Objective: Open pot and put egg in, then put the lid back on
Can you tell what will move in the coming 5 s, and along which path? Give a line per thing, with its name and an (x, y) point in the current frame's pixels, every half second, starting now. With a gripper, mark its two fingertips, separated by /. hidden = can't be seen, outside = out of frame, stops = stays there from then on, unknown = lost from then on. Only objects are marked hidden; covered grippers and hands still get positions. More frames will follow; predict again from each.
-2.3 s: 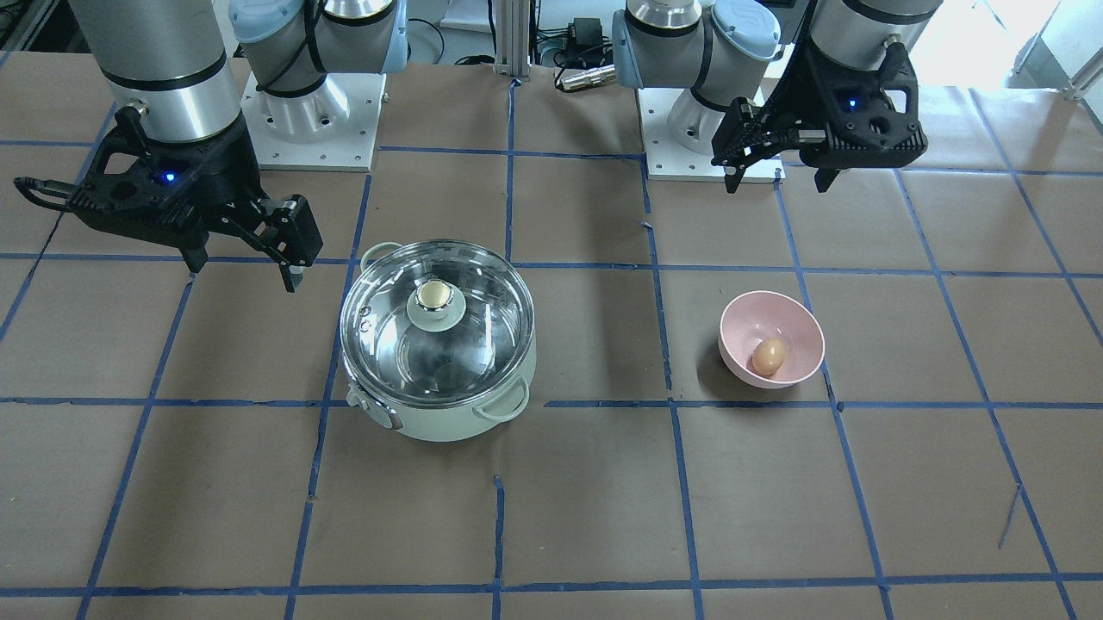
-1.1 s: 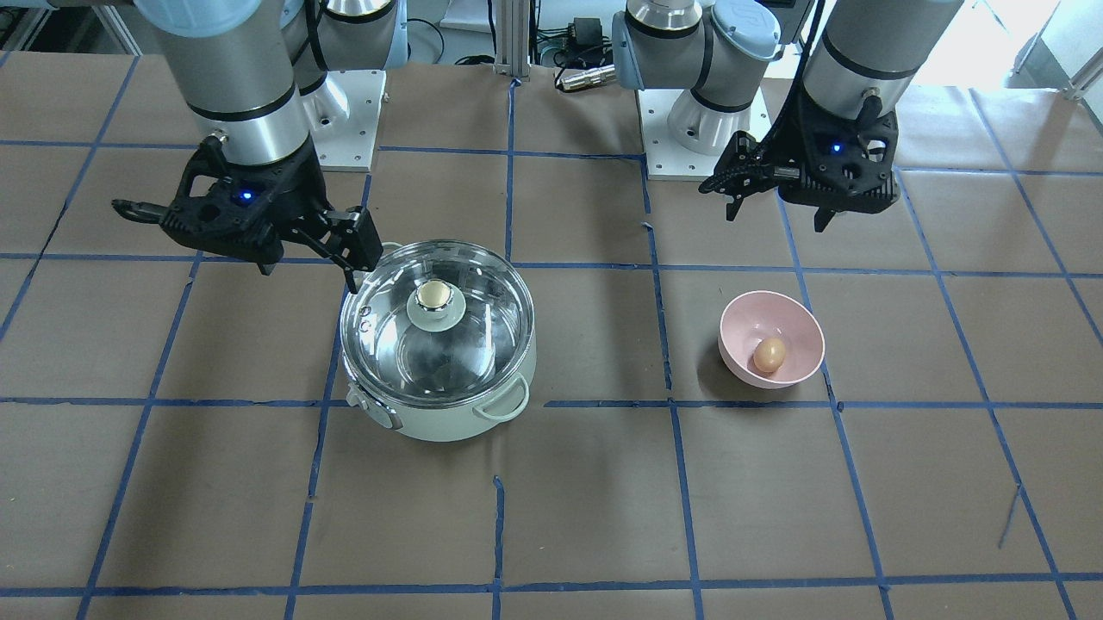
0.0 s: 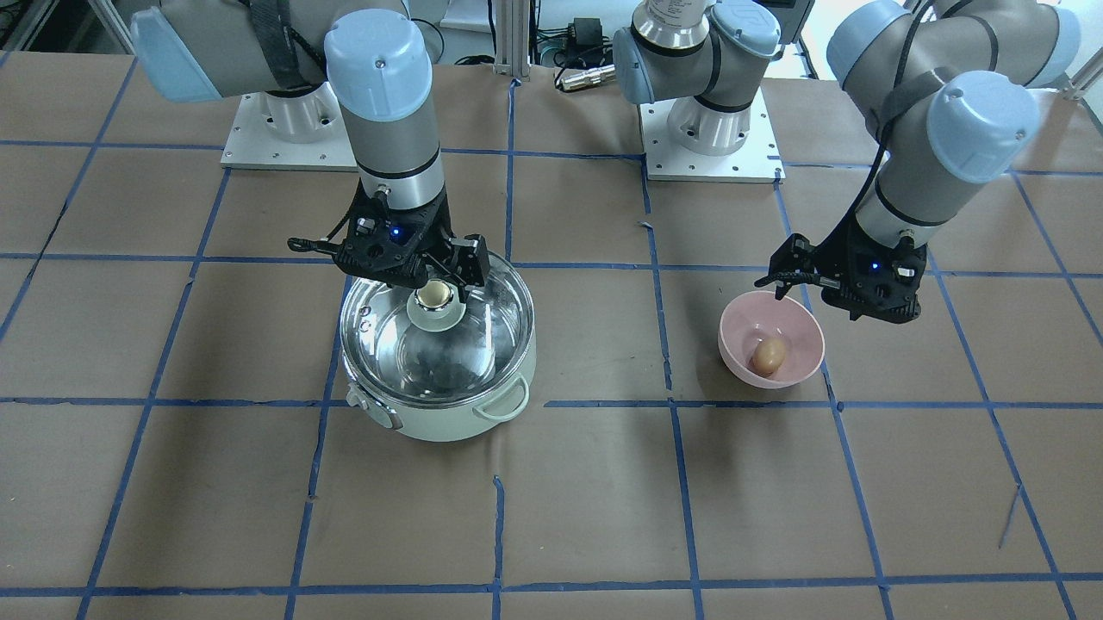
glass pot lid: (436, 320) (415, 328) (394, 335) (373, 343) (306, 337) (238, 330) (204, 327) stops
robot's left gripper: (847, 315)/(779, 296) (834, 325)/(770, 304) (819, 328)/(759, 307) (806, 335)/(748, 315) (798, 340)/(741, 319) (798, 349)/(741, 329) (794, 351)/(737, 332) (793, 352)/(737, 333) (794, 357)/(737, 341) stops
robot's right gripper: (464, 296)/(397, 282) (454, 303)/(411, 294) (447, 306)/(410, 299) (396, 319)/(354, 310) (296, 318)/(252, 308) (241, 304)/(195, 294) (221, 303)/(174, 293) (209, 304)/(163, 295) (214, 301)/(168, 292) stops

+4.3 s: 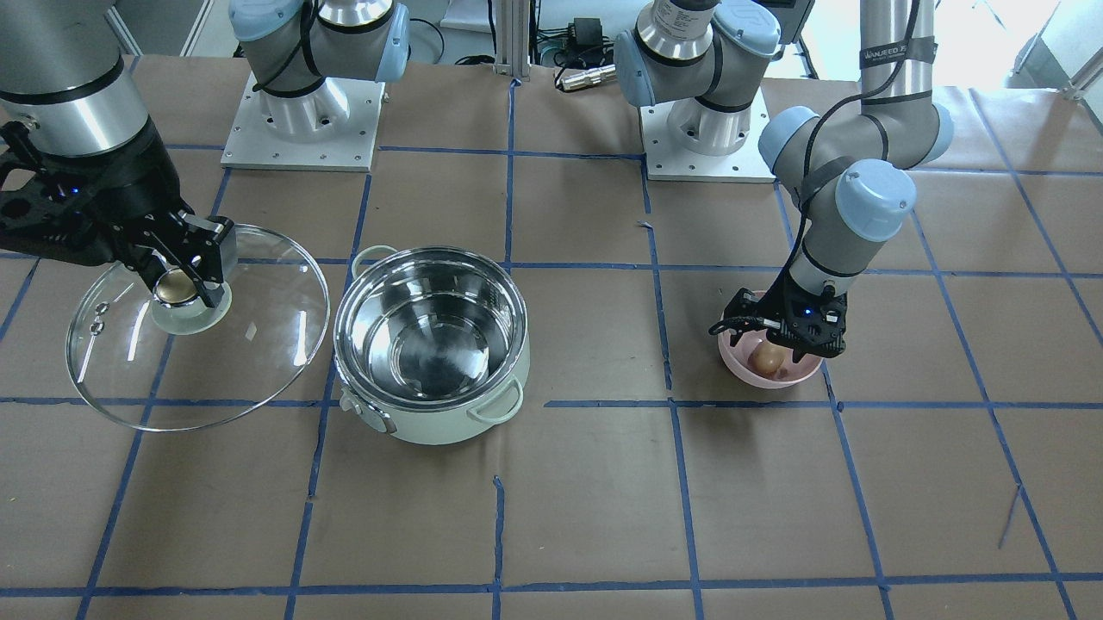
brown egg: (767, 356) (767, 356) (767, 356) (761, 354) (758, 354) (751, 354) (730, 350) (709, 346) (652, 346) (572, 349) (492, 352)
robot's left gripper: (790, 359)/(733, 344) (788, 358)/(733, 346) (783, 359)/(732, 348) (777, 359)/(734, 351) (770, 360)/(735, 353) (767, 361)/(739, 355) (770, 362)/(740, 358) (742, 358)/(710, 352) (646, 341)/(610, 333) (519, 331)/(483, 320) (476, 354)/(442, 343)

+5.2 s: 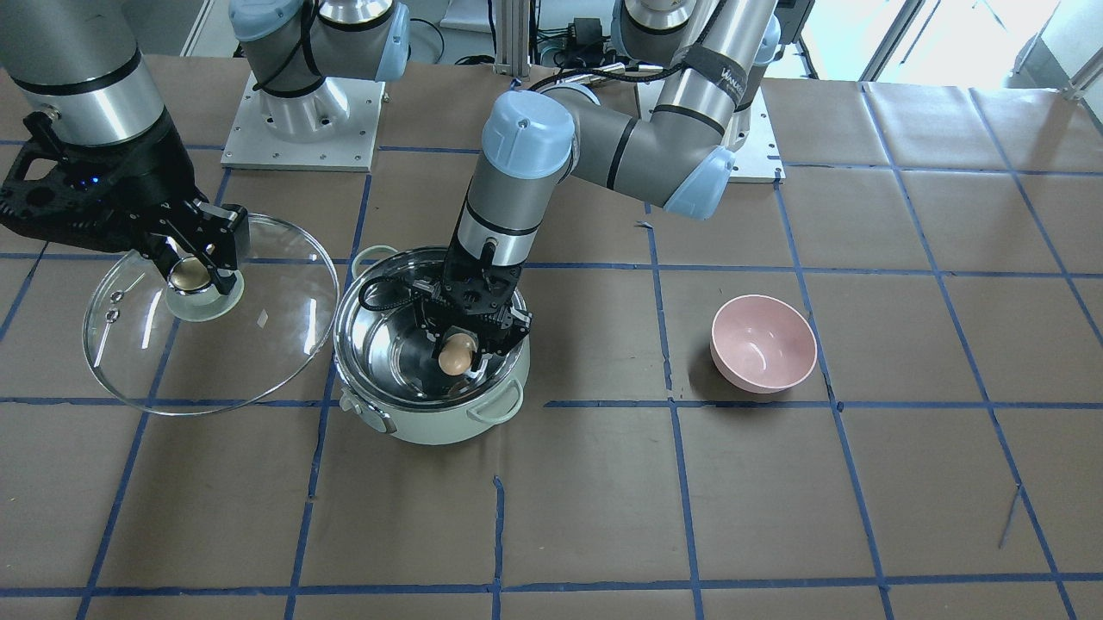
glass pot lid: (212, 312) (212, 312) (212, 312) (230, 312) (263, 314) (296, 315) (388, 323) (423, 325) stops
brown egg: (457, 353) (456, 368) (455, 384) stops
robot's left gripper: (469, 366)/(435, 355) (462, 375)/(429, 363) (515, 382)/(443, 361) (677, 321)/(598, 311) (794, 213)/(712, 212) (825, 178)/(739, 181) (825, 183)/(739, 185) stops
robot's right gripper: (229, 288)/(184, 280) (228, 288)/(183, 280) (228, 288)/(183, 280) (229, 289)/(184, 281) (230, 288)/(184, 280) (289, 290)/(246, 283) (411, 304)/(372, 296) (463, 317)/(425, 310) (449, 310)/(412, 304) stops

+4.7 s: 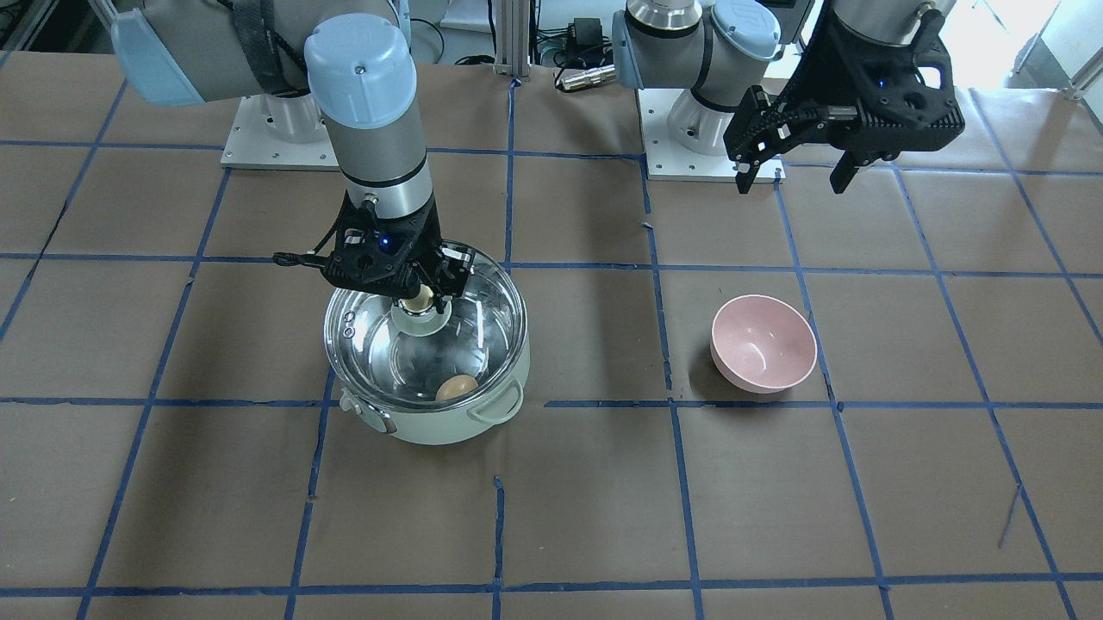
robot's right gripper: (442, 306)/(405, 300) (445, 308)/(408, 301) (449, 306)/(413, 298) (451, 305)/(415, 297) (447, 306)/(411, 297) (446, 306)/(410, 297) (445, 306)/(410, 298) (451, 309)/(401, 296) (404, 307)/(332, 289) (302, 284)/(224, 267) (274, 267)/(191, 248)

